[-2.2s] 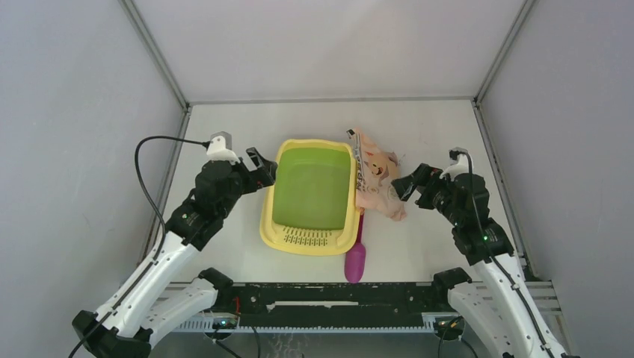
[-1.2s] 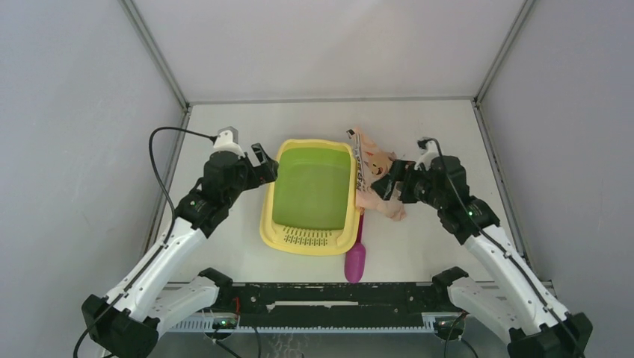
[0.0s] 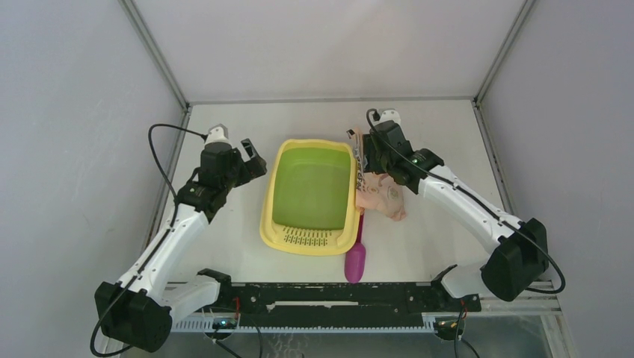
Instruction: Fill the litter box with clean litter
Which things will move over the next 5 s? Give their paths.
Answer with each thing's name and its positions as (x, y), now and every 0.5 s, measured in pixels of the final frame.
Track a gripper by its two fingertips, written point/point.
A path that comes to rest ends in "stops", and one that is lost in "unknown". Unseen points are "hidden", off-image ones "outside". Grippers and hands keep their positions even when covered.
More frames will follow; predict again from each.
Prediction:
yellow and green litter box: (310, 197) (310, 197) (309, 197) (306, 198) (306, 198) (306, 198) (306, 198) (310, 179) (315, 153) (313, 144) (310, 135)
pink cat litter bag: (377, 177) (377, 177) (377, 177) (378, 178) (386, 177) (392, 174) (394, 173) stops
robot's left gripper: (238, 172)/(263, 162) (240, 173)/(265, 162) (241, 174)/(266, 164) (243, 177)/(267, 167) (244, 189)/(270, 181) (269, 222)/(296, 219) (295, 258)/(323, 258) (297, 249)/(324, 245) (303, 215)/(330, 211) (292, 195)/(317, 190) (290, 189)/(315, 185)
robot's right gripper: (366, 162)/(383, 160) (360, 167)/(374, 165) (355, 169)/(369, 166) (356, 171)/(362, 169) (376, 168)/(376, 168) (390, 165)/(390, 165) (392, 165)/(392, 165) (394, 165)/(394, 165) (405, 165)/(405, 165) stops

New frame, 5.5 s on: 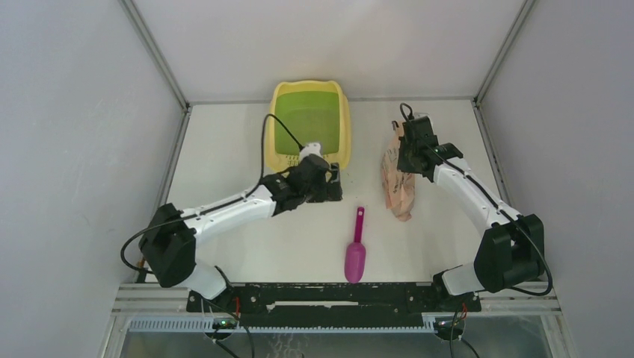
yellow and green litter box: (308, 128) (308, 128) (308, 128) (308, 128) (308, 128) (308, 128) (303, 125) (289, 121) (267, 117) (259, 115) (250, 113)
magenta plastic scoop: (356, 250) (356, 250) (356, 250) (345, 245) (336, 239) stops
robot's left gripper: (313, 193)/(340, 191) (335, 218)/(362, 222) (340, 219)/(363, 222) (324, 217)/(339, 217) (294, 216)/(320, 215) (341, 160)/(368, 159) (357, 160)/(381, 160) (324, 168)/(346, 164) (283, 176)/(304, 167) (253, 178)/(272, 165) (235, 180)/(252, 164)
robot's right gripper: (405, 166)/(405, 166) (405, 167)/(405, 167) (405, 169)/(405, 169) (405, 169)/(405, 169) (405, 170)/(405, 170) (410, 170)/(410, 170) (420, 174)/(420, 174) (418, 175)/(418, 175) (417, 175)/(417, 175) stops

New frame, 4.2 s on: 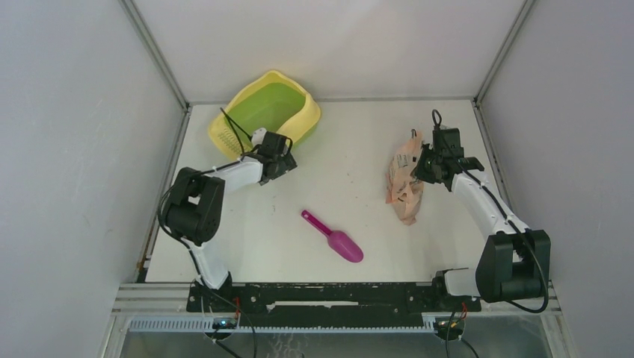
yellow and green litter box: (265, 116) (256, 114) (246, 112) (239, 111) stops
magenta plastic scoop: (336, 238) (336, 238) (336, 238) (336, 238) (336, 238) (336, 238) (336, 240) (333, 242) (333, 242) (298, 219) (283, 208)
robot's left gripper: (269, 177)/(289, 166) (241, 178)/(259, 164) (233, 171)/(248, 153) (228, 167)/(241, 148) (262, 163)/(284, 147) (292, 223)/(317, 217) (308, 221)/(333, 215) (319, 217)/(334, 213) (329, 215)/(334, 214) (288, 197)/(294, 195) (248, 179)/(260, 171)
robot's right gripper: (415, 175)/(415, 175) (414, 175)/(414, 175) (411, 176)/(411, 176) (410, 176)/(410, 176) (409, 177)/(409, 177) (408, 177)/(408, 177) (409, 176)/(409, 176) (409, 176)/(409, 176) (408, 176)/(408, 176) (407, 176)/(407, 176) (401, 178)/(401, 178)

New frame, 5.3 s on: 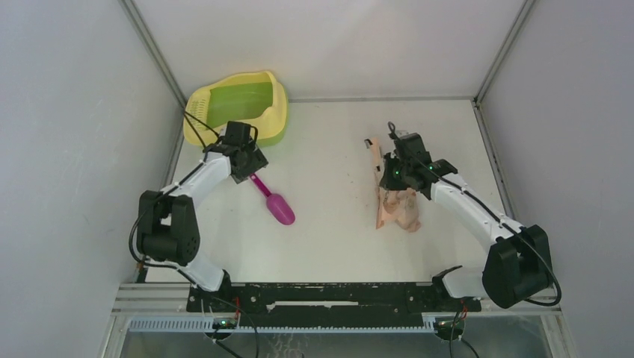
pink cat litter bag: (394, 191) (382, 207) stops
thin bag clip: hidden hidden hidden hidden (361, 201) (373, 190) (401, 173) (418, 181) hidden hidden (418, 191)
robot's left gripper: (247, 177)/(263, 166) (261, 183)/(278, 173) (271, 190)/(288, 181) (287, 193)/(304, 184) (300, 199)/(318, 190) (302, 198)/(319, 189) (304, 195)/(322, 186) (303, 195)/(320, 186) (300, 193)/(322, 183) (297, 185)/(318, 175) (295, 180)/(316, 170)
robot's right gripper: (383, 185)/(383, 185) (355, 211)/(364, 207) (352, 202)/(366, 196) (343, 194)/(356, 188) (354, 192)/(359, 190) (361, 183)/(366, 181) (394, 161)/(400, 161) (415, 182)/(428, 185) (396, 175)/(424, 181) (370, 229)/(395, 228) (358, 247)/(381, 247)

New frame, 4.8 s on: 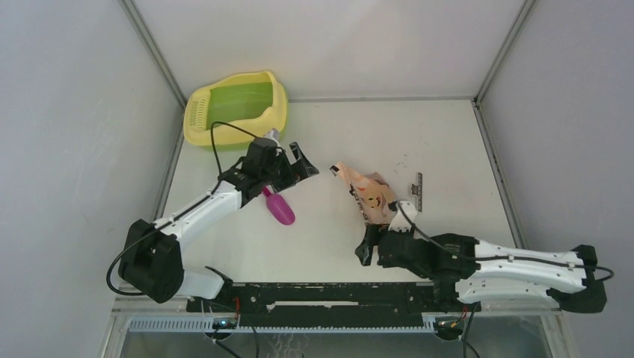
robot's left gripper: (296, 182)/(317, 172) (292, 179)/(312, 169) (293, 187)/(314, 177) (307, 202)/(326, 193) (327, 200)/(342, 192) (349, 205)/(358, 199) (358, 193)/(365, 192) (365, 180)/(372, 179) (361, 178)/(369, 178) (356, 180)/(365, 180) (353, 185)/(357, 185)
robot's right gripper: (358, 250)/(384, 248) (364, 237)/(378, 239) (379, 225)/(382, 227) (380, 228)/(388, 230) (377, 225)/(404, 224) (379, 222)/(403, 221) (377, 225)/(400, 224) (384, 222)/(407, 222) (384, 223)/(407, 222) (379, 223)/(401, 222) (375, 225)/(397, 223)

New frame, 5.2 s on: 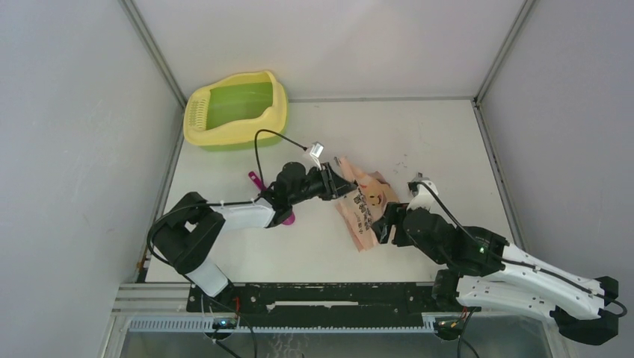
pink cat litter bag: (371, 206) (370, 209) (370, 213) (363, 218) (362, 222) (360, 220) (358, 218) (358, 217) (359, 218) (359, 211) (361, 200)
robot's left gripper: (353, 187)/(356, 186) (350, 191)/(352, 191) (345, 199)/(347, 198) (346, 202)/(349, 201) (339, 215)/(342, 215) (334, 221)/(337, 220) (333, 221)/(337, 220) (333, 220)/(337, 219) (334, 219)/(338, 219) (334, 218)/(338, 217) (305, 192)/(311, 191)
robot's right gripper: (373, 224)/(395, 223) (378, 209)/(396, 211) (366, 216)/(382, 217) (361, 216)/(377, 217) (356, 221)/(371, 222) (349, 214)/(365, 215) (355, 217)/(376, 215) (367, 240)/(388, 245) (361, 244)/(380, 254) (359, 244)/(360, 246) (370, 207)/(370, 207)

